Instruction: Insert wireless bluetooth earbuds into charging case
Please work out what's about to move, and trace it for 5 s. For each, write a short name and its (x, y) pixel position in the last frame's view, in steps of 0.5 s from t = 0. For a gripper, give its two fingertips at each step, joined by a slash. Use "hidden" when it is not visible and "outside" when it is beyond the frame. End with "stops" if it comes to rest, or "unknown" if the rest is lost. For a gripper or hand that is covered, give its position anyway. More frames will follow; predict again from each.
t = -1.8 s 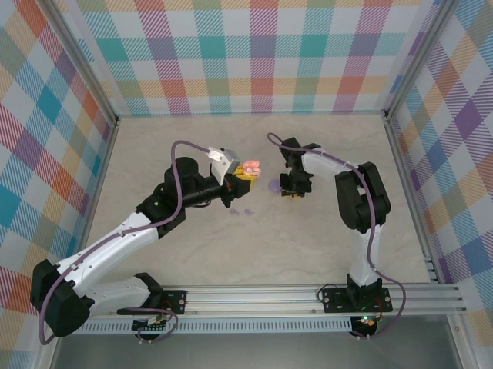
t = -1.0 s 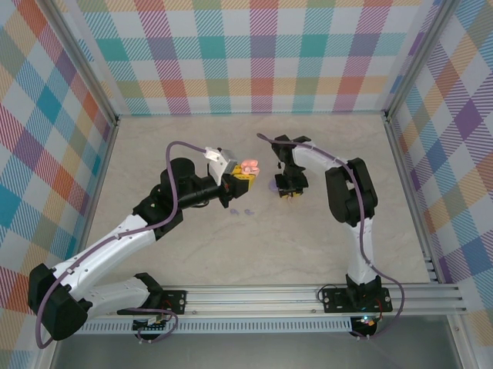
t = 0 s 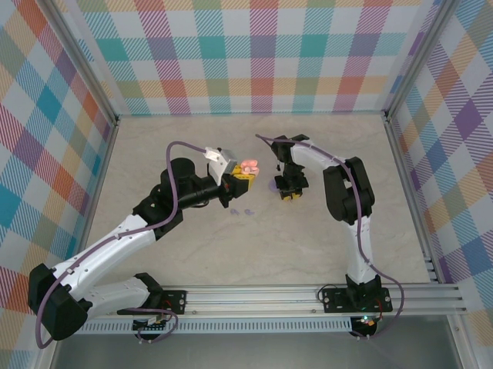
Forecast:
pink charging case: (250, 168) (248, 168) (244, 165) (248, 164) (258, 165) stops
pink earbud: (291, 200) (294, 199) hidden hidden (276, 158) (270, 159) (266, 161) stops
robot's left gripper: (249, 171)/(252, 176) (248, 171)/(251, 176) (245, 169)/(249, 173) (243, 169)/(248, 172) (257, 169)/(261, 172) (265, 166)/(267, 170) stops
robot's right gripper: (290, 198)/(294, 197) (292, 197)/(294, 197) (290, 184)/(292, 185) (285, 163)/(288, 163) (280, 151)/(282, 150) (272, 152)/(274, 151) (269, 154)/(271, 152) (268, 155)/(271, 154) (267, 157)/(269, 155) stops

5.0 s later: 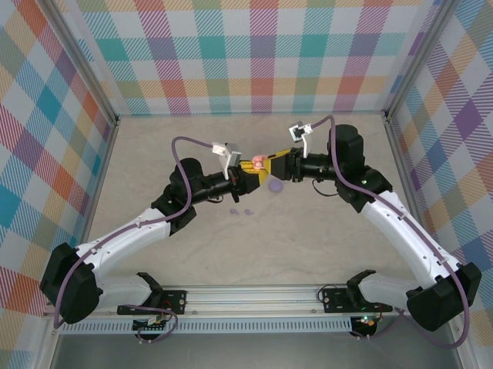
pink charging case: (260, 163) (259, 163) (261, 170) (263, 178) (267, 177) (270, 175) (267, 169) (244, 158) hidden hidden hidden
pink earbud: (263, 164) (263, 164) (265, 172) (268, 180) (272, 179) (275, 178) hidden hidden hidden hidden hidden
robot's left gripper: (263, 167)/(266, 171) (261, 167)/(264, 171) (257, 168)/(260, 172) (264, 180)/(266, 186) (270, 180)/(271, 185) (271, 179)/(272, 183) (268, 170)/(270, 175) (242, 157)/(246, 158) (231, 168)/(235, 167) (235, 174)/(239, 173) (235, 177)/(240, 176)
robot's right gripper: (265, 160)/(270, 156) (267, 160)/(275, 155) (278, 157)/(289, 154) (282, 159)/(289, 157) (276, 164)/(279, 163) (275, 165)/(277, 163) (285, 162)/(290, 161) (295, 161)/(302, 160) (296, 162)/(304, 161) (299, 164)/(306, 163) (300, 166)/(307, 165)

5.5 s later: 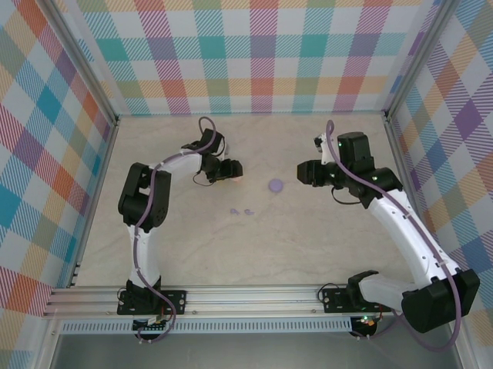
robot's left gripper: (224, 176)/(239, 174) (235, 163)/(246, 162) (263, 173)/(268, 173) (270, 175)/(272, 175) (268, 183)/(271, 183) (261, 189)/(266, 188) (268, 179)/(275, 179) (270, 185)/(276, 185) (267, 190)/(274, 189) (266, 187)/(274, 186) (265, 178)/(273, 177)
robot's right gripper: (300, 169)/(309, 168) (293, 181)/(299, 181) (288, 190)/(290, 190) (285, 190)/(287, 190) (283, 186)/(286, 186) (286, 185)/(290, 186) (288, 197)/(292, 198) (284, 197)/(288, 198) (283, 194)/(287, 195) (285, 193)/(290, 194) (281, 190)/(288, 193)

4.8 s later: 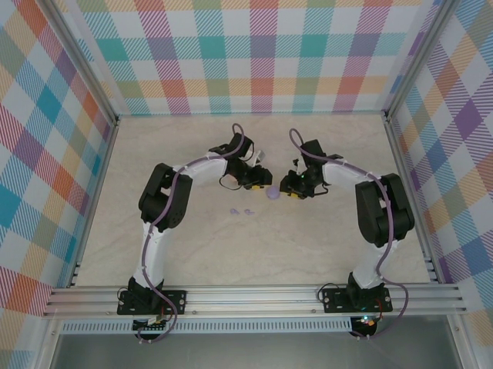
purple charging case: (273, 192) (273, 192) (272, 192) (272, 192) (272, 193) (273, 192) (270, 170) (268, 160) (266, 158) (267, 161) (267, 162)
robot's left gripper: (263, 185)/(271, 184) (266, 182)/(273, 181) (266, 187)/(273, 185) (267, 190)/(273, 189) (268, 193)/(274, 192) (271, 193)/(275, 192) (268, 171)/(271, 171) (260, 154)/(263, 156) (264, 158)/(266, 162) stops
robot's right gripper: (284, 191)/(291, 193) (278, 190)/(284, 193) (279, 192)/(282, 194) (280, 192)/(282, 194) (280, 193)/(283, 194) (280, 193)/(283, 194) (289, 168)/(296, 170) (285, 154)/(291, 152) (276, 156)/(280, 150) (272, 161)/(275, 155) (271, 161)/(273, 158)

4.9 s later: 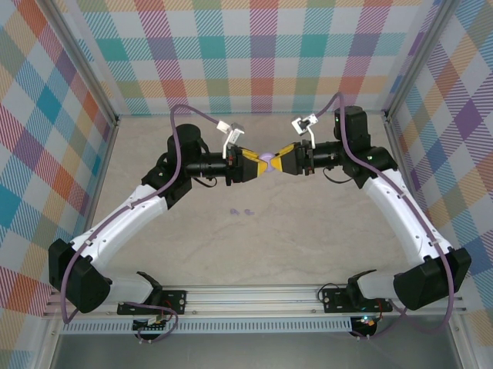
purple charging case: (267, 162) (267, 162) (266, 162) (266, 163) (267, 165) (266, 166) (266, 167) (266, 169) (267, 170) (268, 171) (263, 174)
robot's left gripper: (265, 160)/(267, 165) (266, 161)/(268, 167) (266, 162)/(268, 165) (267, 163)/(269, 169) (267, 164)/(268, 170) (267, 166)/(269, 172) (266, 168)/(268, 174) (267, 171)/(268, 178) (267, 173)/(268, 179) (270, 170)/(271, 176) (263, 175)/(264, 181)
robot's right gripper: (271, 161)/(273, 158) (270, 160)/(271, 157) (271, 160)/(272, 156) (274, 165)/(279, 157) (275, 171)/(282, 161) (273, 168)/(281, 159) (275, 164)/(286, 156) (276, 162)/(287, 154) (276, 162)/(288, 153) (291, 152)/(310, 145) (290, 167)/(307, 165)

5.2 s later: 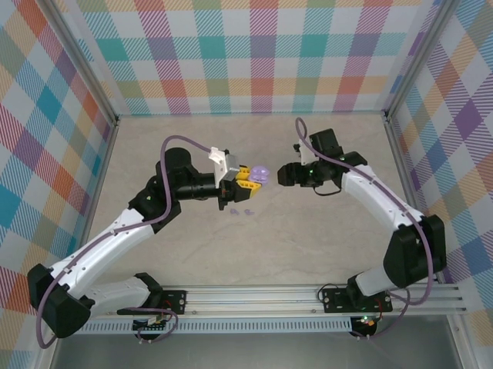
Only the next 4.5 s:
purple charging case: (259, 175) (250, 174) (243, 174) (242, 174) (242, 174) (242, 174) (242, 174) (242, 173) (242, 170) (242, 167)
purple earbud: (249, 212) (249, 212) (249, 212) hidden hidden (260, 211) (262, 210) (263, 210) hidden hidden
robot's left gripper: (258, 177)/(260, 183) (247, 176)/(249, 182) (242, 175)/(244, 181) (241, 175)/(244, 182) (241, 176)/(243, 182) (241, 176)/(243, 182) (241, 176)/(243, 182) (241, 175)/(243, 182) (241, 173)/(243, 179) (242, 170)/(246, 174)
robot's right gripper: (282, 178)/(297, 177) (259, 200)/(272, 199) (247, 208)/(258, 205) (247, 212)/(257, 208) (256, 206)/(263, 203) (260, 206)/(269, 202) (261, 206)/(268, 204) (262, 206)/(267, 204) (272, 205)/(277, 204) (279, 198)/(284, 198)

